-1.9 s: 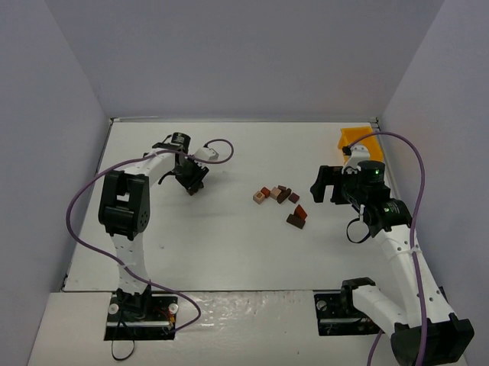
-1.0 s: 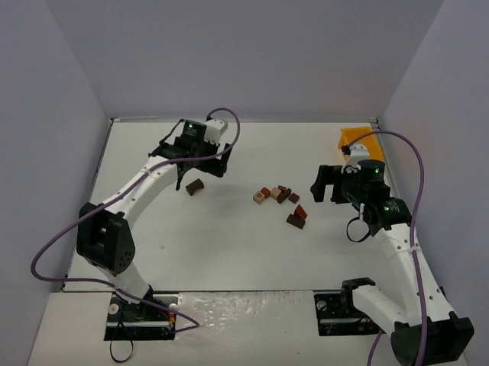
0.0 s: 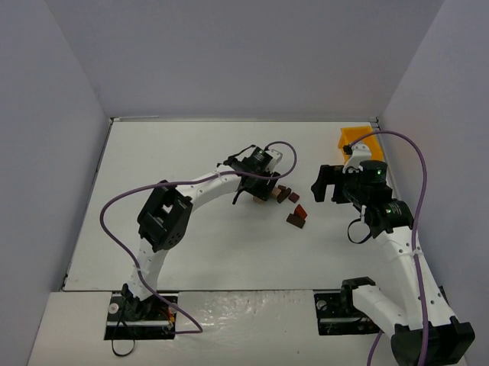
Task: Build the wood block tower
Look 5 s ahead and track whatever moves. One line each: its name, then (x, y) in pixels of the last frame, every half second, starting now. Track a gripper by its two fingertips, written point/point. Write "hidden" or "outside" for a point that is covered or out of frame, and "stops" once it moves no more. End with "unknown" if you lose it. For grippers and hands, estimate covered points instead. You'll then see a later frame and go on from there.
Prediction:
light wood cube with window marking: (259, 197) (259, 197) (257, 197) hidden (194, 179) stops
robot's left gripper: (252, 190)/(266, 197) (255, 195)/(263, 199) (249, 194)/(255, 198) (197, 167)/(203, 172) (194, 176)/(198, 181) (197, 175)/(201, 180) (197, 174)/(201, 179) (196, 178)/(200, 183) stops

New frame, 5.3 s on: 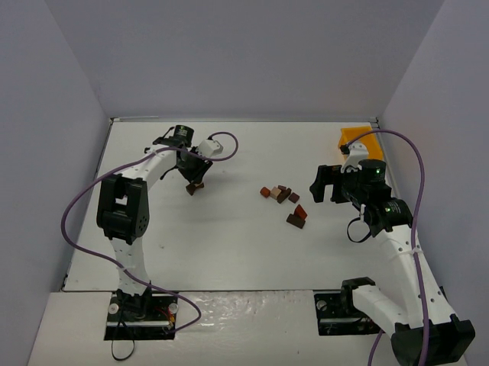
robot's left gripper: (196, 178)/(200, 183) (192, 177)/(201, 188) (191, 179)/(203, 189) (192, 178)/(205, 187) (192, 179)/(204, 186) (192, 180)/(203, 186) (193, 181)/(202, 186) (188, 179)/(204, 187) (229, 166)/(246, 175) (263, 181)/(275, 187) (271, 183)/(283, 189)

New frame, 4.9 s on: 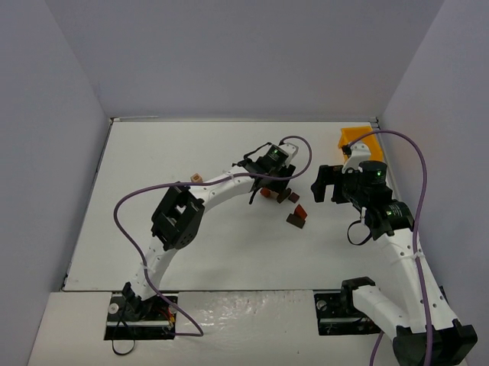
small red-brown cube: (265, 191) (265, 192) (265, 193) (266, 194) (266, 194) (264, 196) (261, 199) stops
robot's left gripper: (271, 183)/(282, 188) (271, 188)/(280, 193) (272, 188)/(281, 192) (274, 188)/(282, 192) (273, 189)/(280, 193) (272, 192)/(279, 195) (272, 178)/(278, 181) (198, 171)/(206, 173) (177, 182)/(183, 185) (185, 181)/(190, 186) (187, 184)/(192, 188)

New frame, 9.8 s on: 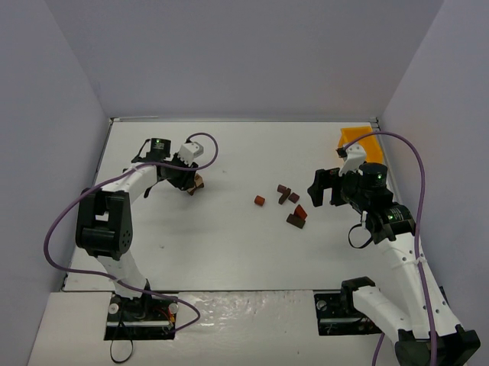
robot's left gripper: (189, 181)/(194, 185) (190, 181)/(195, 185) (190, 181)/(195, 185) (190, 181)/(195, 185) (189, 181)/(197, 187) (184, 175)/(196, 184) (153, 151)/(180, 159) (133, 175)/(164, 179) (133, 182)/(164, 181) (148, 190)/(178, 191) (162, 193)/(191, 195)
robot's right gripper: (308, 189)/(337, 182) (308, 189)/(337, 182) (308, 189)/(337, 182) (308, 189)/(337, 182) (308, 189)/(337, 182) (308, 189)/(336, 182) (306, 189)/(333, 185) (303, 192)/(331, 191) (295, 195)/(320, 193) (289, 205)/(306, 203) (290, 220)/(310, 220)

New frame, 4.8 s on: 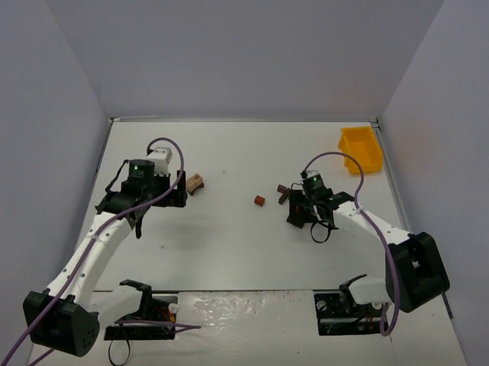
dark brown rectangular block: (296, 221) (296, 221) hidden hidden (288, 221) stops
robot's left gripper: (158, 193)/(187, 195) (171, 193)/(199, 198) (174, 195)/(201, 199) (174, 195)/(202, 200) (171, 192)/(200, 196) (173, 188)/(202, 193) (175, 184)/(204, 188) (176, 181)/(204, 184) (179, 176)/(207, 179) stops
robot's right gripper: (291, 218)/(310, 218) (287, 223)/(306, 222) (276, 230)/(294, 227) (277, 231)/(297, 228) (279, 223)/(301, 220) (280, 215)/(304, 212) (281, 212)/(304, 208) stops

